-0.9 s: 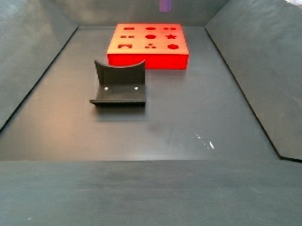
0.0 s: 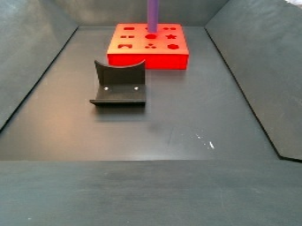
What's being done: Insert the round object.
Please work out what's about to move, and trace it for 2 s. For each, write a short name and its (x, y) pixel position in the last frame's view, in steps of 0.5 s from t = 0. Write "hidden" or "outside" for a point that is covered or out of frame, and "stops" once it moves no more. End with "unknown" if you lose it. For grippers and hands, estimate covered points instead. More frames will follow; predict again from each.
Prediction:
purple cylinder: (152, 12) (152, 15) (152, 17) (151, 17) (148, 22)

